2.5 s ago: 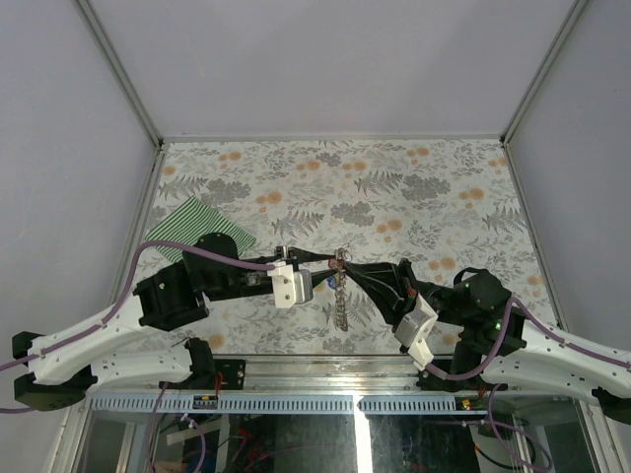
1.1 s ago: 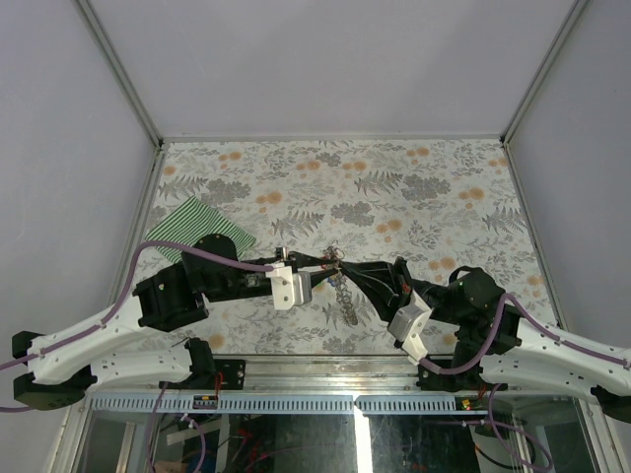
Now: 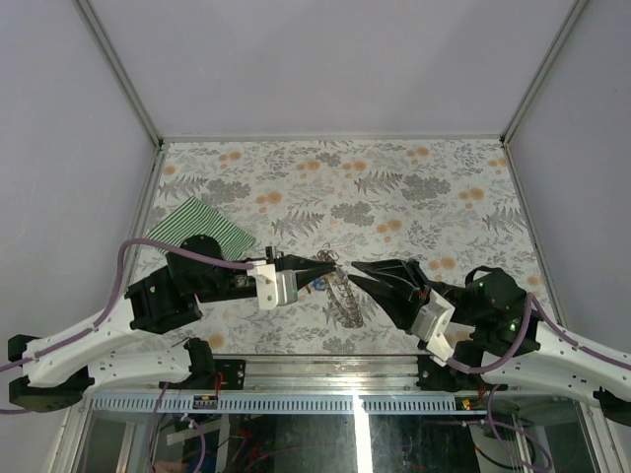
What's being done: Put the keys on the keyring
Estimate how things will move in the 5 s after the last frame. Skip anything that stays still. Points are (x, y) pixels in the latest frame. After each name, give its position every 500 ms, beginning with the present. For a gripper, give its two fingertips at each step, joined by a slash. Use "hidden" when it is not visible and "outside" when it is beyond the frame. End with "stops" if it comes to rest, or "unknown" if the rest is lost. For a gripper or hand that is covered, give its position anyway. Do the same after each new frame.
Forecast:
large metal keyring with clips: (340, 290) (337, 292) (331, 293) (329, 298) (335, 304) (334, 303) (335, 301) (360, 293) (361, 300) (347, 302) (342, 307)
key with blue tag: (319, 284) (334, 282) (327, 280) (315, 286) (323, 293) (320, 291) (323, 290) hidden (375, 299) (355, 290) (348, 292)
key with red tag: (312, 283) (326, 275) (321, 265) (310, 270) (315, 281) (312, 267) (320, 268) hidden hidden (346, 275) (344, 280)
robot's left gripper: (338, 268)/(338, 268) (340, 269)/(340, 269) (330, 268)/(330, 268) (326, 272)/(326, 272) (333, 276)/(333, 276) (336, 276)/(336, 276) (334, 272)/(334, 277) (344, 236)/(349, 253) (338, 217)/(345, 227) (306, 224)/(312, 234) (319, 252)/(320, 266)
robot's right gripper: (346, 275)/(349, 265) (344, 274)/(346, 265) (350, 267)/(353, 256) (345, 269)/(347, 255) (333, 278)/(334, 265) (335, 275)/(336, 268) (333, 270)/(333, 270) (365, 263)/(365, 263) (380, 275)/(380, 275) (359, 275)/(359, 275) (347, 279)/(347, 279)

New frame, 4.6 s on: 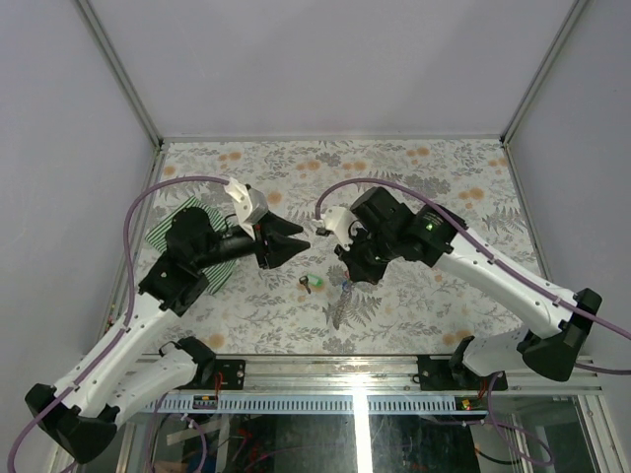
large metal keyring with clips: (343, 302) (342, 308) (338, 299) (341, 300) (340, 303) (339, 306) (342, 304) (343, 307) (338, 292) (336, 282) (332, 283)
key with blue tag: (347, 287) (349, 295) hidden (349, 287) (348, 289) (349, 295) (349, 293) (353, 295) (346, 281) (343, 267) (339, 271)
key with red tag: (346, 275) (343, 282) hidden hidden hidden hidden hidden hidden hidden (336, 256) (334, 258)
robot's left gripper: (306, 231)/(311, 243) (323, 256)/(323, 271) (337, 268)/(336, 282) (343, 270)/(342, 283) (347, 272)/(346, 281) (348, 272)/(347, 281) (349, 273)/(348, 278) (349, 276)/(349, 276) (343, 266)/(343, 266) (336, 254)/(336, 254) (331, 252)/(331, 252)
robot's right gripper: (353, 279)/(353, 279) (346, 277)/(346, 277) (344, 275)/(344, 275) (345, 276)/(345, 276) (344, 278)/(344, 278) (346, 277)/(346, 277) (348, 276)/(348, 276) (349, 276)/(349, 276) (351, 270)/(353, 262) (349, 269)/(352, 253) (337, 265)/(339, 250)

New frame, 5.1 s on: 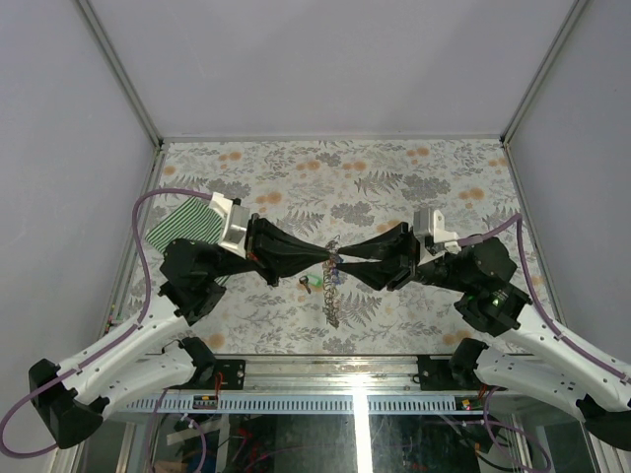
large metal keyring with clips: (331, 284) (328, 282) (325, 281) (330, 281) (357, 284) (356, 287) (359, 290) (362, 285) (357, 282) (349, 285) (347, 291)
key with blue tag: (337, 273) hidden hidden hidden (371, 274) (367, 278) (368, 282) (367, 276) (358, 273) (338, 271) (337, 279)
key with red tag: (333, 259) hidden hidden (329, 256) (363, 258) (361, 260) (359, 262) (356, 258) (347, 256) (334, 259) (329, 268)
robot's left gripper: (330, 252)/(330, 252) (330, 252)/(330, 252) (331, 252)/(331, 252) (330, 248)/(330, 257) (324, 239)/(326, 251) (328, 241)/(331, 252) (327, 239)/(329, 254) (328, 243)/(329, 259) (326, 248)/(327, 263) (321, 250)/(323, 266) (323, 259)/(322, 275)
robot's right gripper: (337, 263)/(339, 250) (335, 260)/(336, 250) (332, 255)/(333, 252) (336, 253)/(336, 253) (363, 255)/(363, 255) (365, 262)/(365, 262) (363, 265)/(363, 265) (364, 260)/(364, 260) (358, 258)/(358, 258) (353, 261)/(353, 261) (350, 268)/(350, 268)

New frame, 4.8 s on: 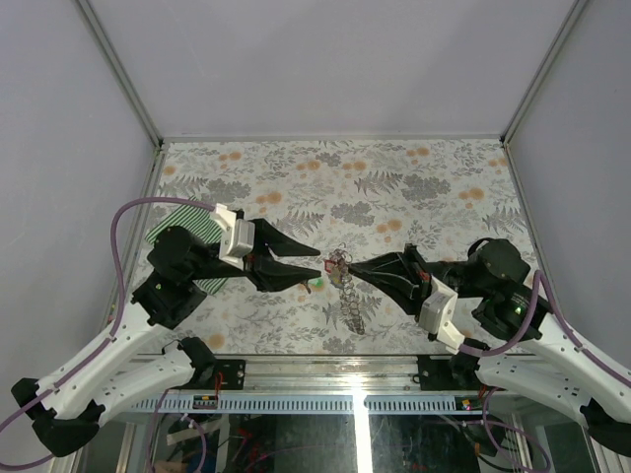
large metal keyring with clips: (347, 291) (346, 292) (340, 282) (329, 283) (325, 293) (329, 293) (335, 287) (333, 288) (329, 284) (319, 277) (306, 275)
key with blue tag: (336, 277) (340, 284) (345, 268) (332, 271) (335, 277) (338, 281) (331, 275) (321, 280) (317, 276) (306, 273) (292, 273)
key with red tag: (330, 266) (327, 272) (334, 256) (327, 250) (324, 272) (327, 273) hidden hidden (315, 266) (301, 264) (286, 265)
robot's left gripper: (323, 256)/(323, 272) (320, 260)/(319, 275) (312, 252)/(313, 266) (326, 253)/(326, 265) (329, 255)/(328, 265) (333, 257)/(333, 264) (335, 259)/(334, 262) (332, 259)/(332, 259) (328, 251)/(328, 251) (316, 249)/(316, 249) (296, 251)/(296, 251)
robot's right gripper: (349, 268)/(349, 268) (342, 263)/(342, 263) (341, 256)/(341, 256) (338, 260)/(338, 260) (335, 262)/(335, 262) (335, 263)/(335, 263) (334, 263)/(334, 263) (335, 265)/(334, 255) (353, 250)/(362, 227) (357, 241)/(373, 233) (326, 264)/(343, 257)

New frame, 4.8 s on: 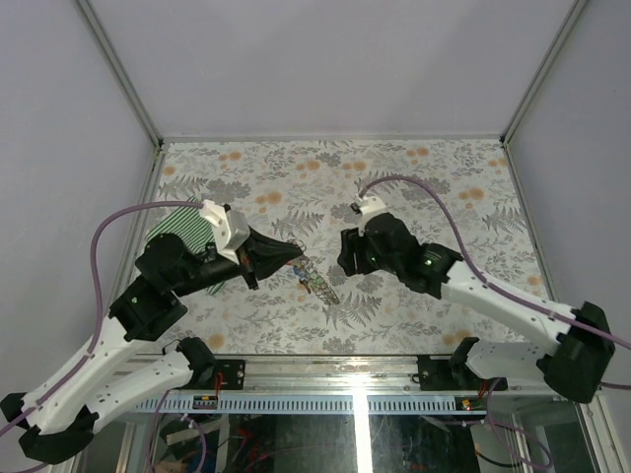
large metal keyring with clips: (313, 273) (296, 279) (273, 289) (273, 287) (275, 286) (274, 290) (285, 294) (295, 283) (294, 302) (302, 291) (300, 277)
key with green tag: (311, 283) (311, 283) (311, 283) (311, 283) (312, 283) (315, 288) hidden (351, 268) (351, 283) (332, 273) (317, 268)
key with blue tag: (299, 271) (281, 276) (258, 285) (262, 271) (262, 281) (258, 290) (270, 291) (283, 274) (276, 295) (286, 287) (288, 272)
key with red tag: (293, 262) (275, 269) (254, 275) (254, 275) (255, 275) (249, 279) hidden hidden (278, 290) hidden hidden
robot's left gripper: (303, 250)/(303, 250) (286, 255)/(286, 255) (267, 263)/(267, 263) (262, 267)/(262, 267) (264, 266)/(264, 266) (264, 268)/(264, 268) (278, 273)/(278, 273) (289, 259)/(289, 259) (288, 281)/(288, 281) (307, 270)/(307, 270) (294, 252)/(294, 252)
robot's right gripper: (340, 260)/(357, 254) (303, 264)/(318, 259) (296, 282)/(310, 275) (297, 275)/(308, 270) (305, 274)/(305, 274) (315, 276)/(315, 276) (335, 277)/(335, 277) (349, 257)/(349, 257) (349, 276)/(349, 276) (322, 262)/(322, 262) (313, 257)/(313, 257)

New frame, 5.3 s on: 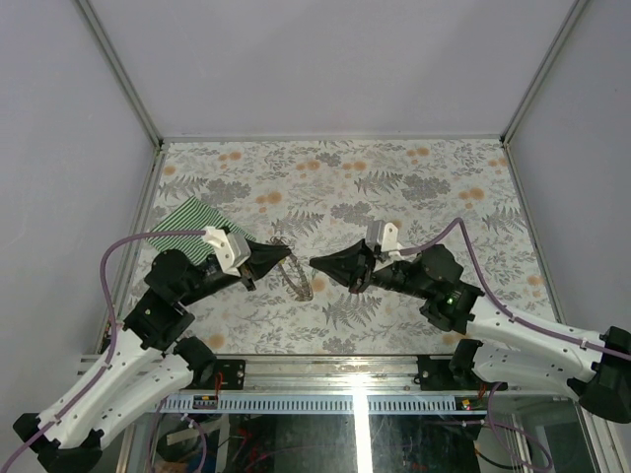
large metal keyring with clips: (292, 270) (297, 269) (298, 265) (298, 265) (299, 265) (298, 266) (297, 264) (296, 263) (297, 263) (299, 271) (300, 292)
key with green tag: (314, 270) (308, 263) (298, 256) (295, 251) (293, 246) (293, 244) (292, 244) (291, 243) (290, 248) (295, 256) (297, 274)
key with blue tag: (281, 262) (281, 264) (290, 259) (287, 262) (284, 264) (282, 265) (280, 263) (280, 262) (281, 260) (286, 264) (292, 275)
key with red tag: hidden hidden (283, 253) (281, 254) (279, 254) (278, 255) (276, 254) (276, 253) hidden hidden (286, 275)
robot's left gripper: (293, 250)/(293, 250) (293, 248)/(293, 248) (290, 242)/(290, 242) (291, 242)/(291, 242) (290, 240)/(290, 240) (290, 241)/(290, 241) (289, 240)/(289, 240) (288, 240)/(288, 240) (287, 241)/(287, 241) (290, 243)/(290, 243) (292, 264)/(292, 264)
robot's right gripper: (311, 261)/(311, 261) (307, 254)/(307, 254) (297, 248)/(297, 248) (295, 242)/(295, 242) (292, 237)/(292, 237) (289, 233)/(289, 233) (291, 230)/(291, 230) (291, 229)/(291, 229) (295, 229)/(298, 226) (327, 235)/(333, 226) (360, 277)/(364, 267)

